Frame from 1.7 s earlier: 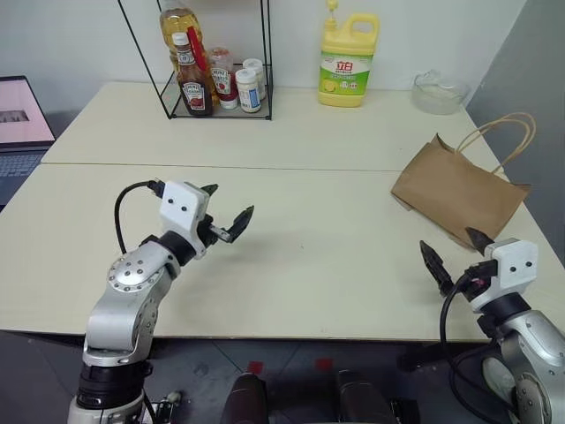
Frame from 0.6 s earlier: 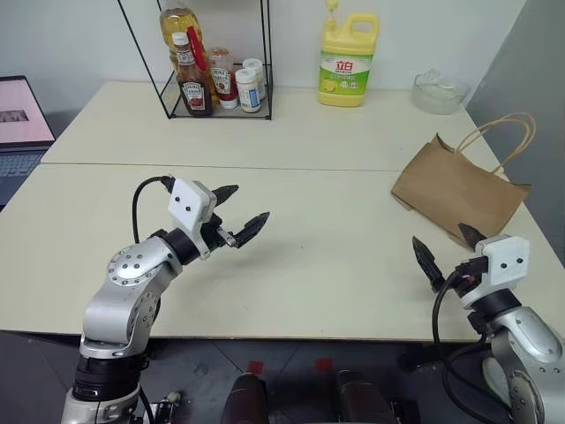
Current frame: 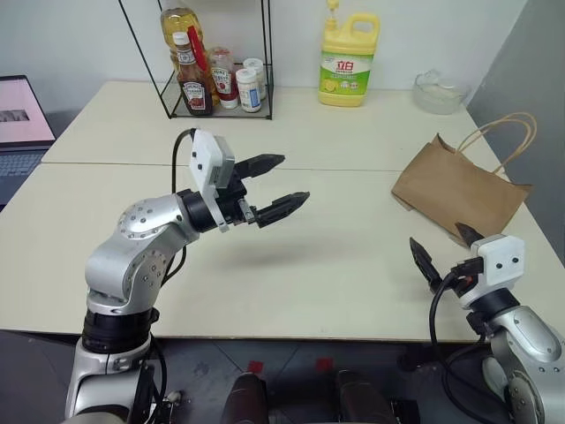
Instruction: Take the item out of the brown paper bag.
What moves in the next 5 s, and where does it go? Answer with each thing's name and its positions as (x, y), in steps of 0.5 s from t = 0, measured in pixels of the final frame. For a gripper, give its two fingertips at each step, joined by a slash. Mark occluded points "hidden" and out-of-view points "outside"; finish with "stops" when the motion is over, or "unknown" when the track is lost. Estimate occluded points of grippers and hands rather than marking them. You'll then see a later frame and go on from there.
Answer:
brown paper bag: (460, 190) (460, 190) (460, 190) (460, 190) (460, 190) (450, 181) (439, 170) (421, 162) (355, 164) (300, 165) (267, 163)
left gripper: (285, 157)/(310, 193) (303, 162)/(324, 200) (321, 166)/(338, 206) (332, 168)/(347, 209) (333, 168)/(348, 208) (323, 170)/(339, 209) (311, 174)/(328, 212) (301, 178)/(319, 214) (263, 195)/(284, 224) (227, 203)/(253, 226) (204, 205)/(233, 224)
right gripper: (456, 223)/(410, 237) (479, 199)/(445, 208) (502, 176)/(480, 180) (511, 157)/(500, 158) (500, 143)/(495, 147) (486, 128)/(483, 132) (470, 111)/(467, 115) (448, 97)/(445, 100) (367, 91)/(364, 95) (302, 91)/(300, 94) (264, 90)/(261, 94)

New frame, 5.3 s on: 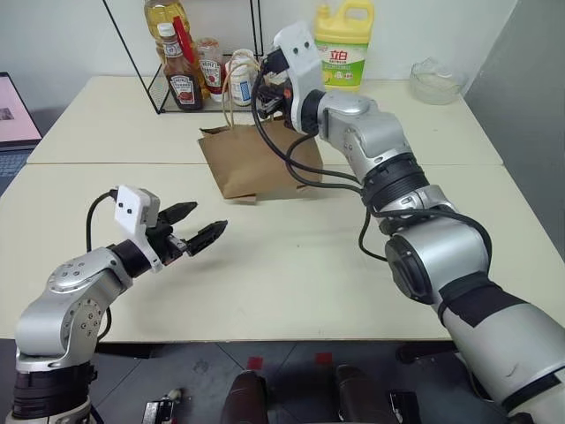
brown paper bag: (261, 159) (265, 164) (264, 165) (263, 166) (270, 168) (273, 169) (273, 169) (273, 170) (272, 175) (271, 193) (271, 216)
left gripper: (198, 204)/(228, 222) (206, 197)/(236, 216) (200, 195)/(230, 214) (193, 193)/(224, 212) (197, 188)/(228, 209) (199, 161)/(225, 180) (201, 117)/(202, 121) (216, 115)/(216, 119) (232, 140)/(233, 144) (239, 174)/(240, 178) (242, 215)/(241, 223)
right gripper: (259, 89)/(256, 93) (255, 91)/(252, 103) (257, 93)/(253, 106) (259, 95)/(254, 109) (286, 99)/(269, 121) (329, 123)/(304, 153) (337, 163)/(317, 204) (341, 168)/(317, 208) (348, 177)/(326, 218) (351, 188)/(331, 229) (350, 198)/(331, 240)

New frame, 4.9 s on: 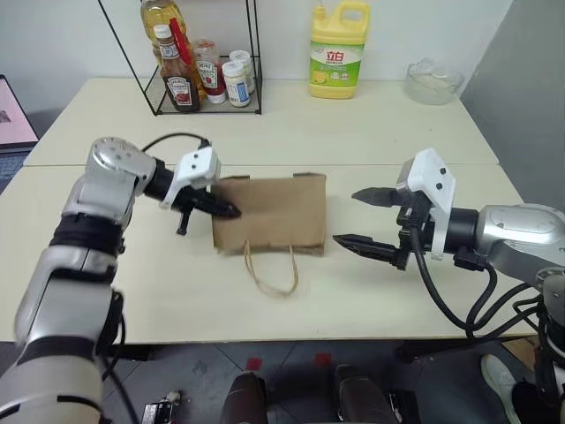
brown paper bag: (269, 216) (276, 220) (278, 222) (278, 222) (278, 222) (278, 222) (278, 222) (278, 219) stops
left gripper: (239, 211)/(240, 215) (252, 233)/(244, 258) (272, 245)/(257, 276) (279, 249)/(261, 277) (282, 251)/(262, 277) (285, 267)/(276, 278) (287, 269)/(284, 272) (293, 244)/(291, 248) (294, 240)/(292, 244) (293, 242)/(291, 245) (295, 216)/(294, 220)
right gripper: (351, 195)/(332, 237) (346, 210)/(328, 252) (337, 231)/(322, 275) (337, 231)/(322, 275) (340, 236)/(325, 280) (343, 247)/(331, 296) (343, 254)/(336, 306) (309, 274)/(314, 322) (299, 284)/(304, 313) (295, 290)/(297, 298) (295, 292)/(297, 296)

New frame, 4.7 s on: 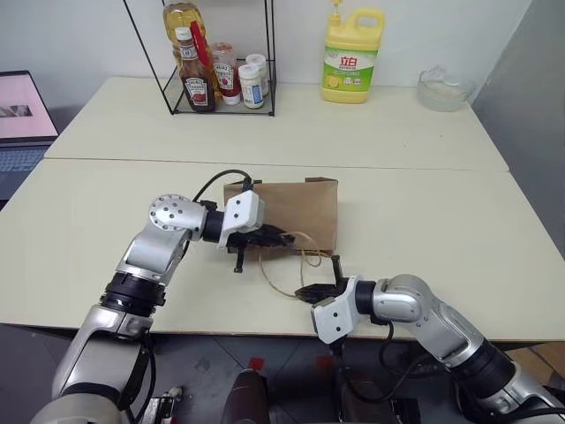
brown paper bag: (280, 217) (281, 214) (282, 211) (283, 210) (285, 208) (288, 205) (286, 204) (284, 204) (285, 210) stops
left gripper: (295, 238)/(293, 241) (296, 202)/(294, 206) (297, 167)/(295, 170) (300, 146)/(298, 149) (305, 139)/(304, 142) (312, 144)/(310, 148) (304, 137)/(302, 141) (296, 131)/(295, 134) (298, 136)/(296, 140) (298, 142)/(297, 145) (300, 145)/(298, 148)
right gripper: (294, 291)/(296, 295) (295, 292)/(297, 296) (297, 293)/(298, 297) (298, 295)/(300, 299) (301, 280)/(304, 301) (330, 252)/(326, 279) (301, 222)/(301, 251) (268, 199)/(273, 228) (270, 199)/(271, 228) (264, 202)/(265, 228) (265, 203)/(266, 227)

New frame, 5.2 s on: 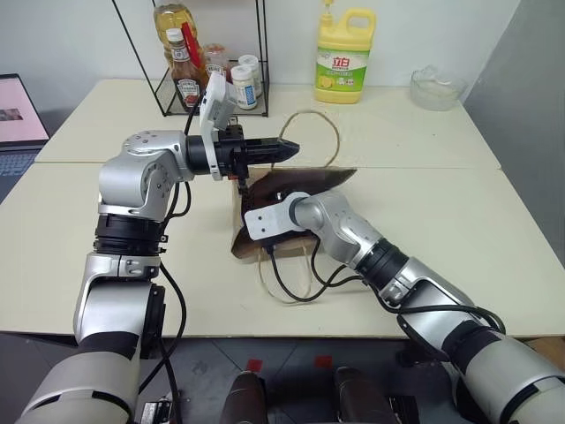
brown paper bag: (289, 210) (284, 207) (280, 203) (280, 199) (282, 197) (285, 194) (286, 192) (286, 193) (287, 188) (288, 180) (288, 174)
orange drink bottle with blue cap: (283, 215) (285, 214) (276, 210) (281, 207) (300, 189) (368, 157) (427, 202) (429, 222) stops
left gripper: (300, 146)/(298, 149) (294, 141)/(293, 145) (293, 138)/(291, 141) (294, 133)/(292, 137) (298, 131)/(297, 135) (303, 135)/(302, 138) (307, 133)/(305, 136) (307, 134)/(305, 138) (299, 125)/(302, 132) (283, 108)/(294, 125) (261, 89)/(280, 121)
right gripper: (266, 203)/(267, 226) (270, 200)/(272, 225) (263, 192)/(264, 222) (270, 187)/(269, 219) (291, 165)/(285, 205) (360, 129)/(346, 177) (418, 187)/(413, 218) (416, 208)/(417, 243) (398, 188)/(385, 232) (386, 169)/(361, 217) (386, 159)/(358, 207)

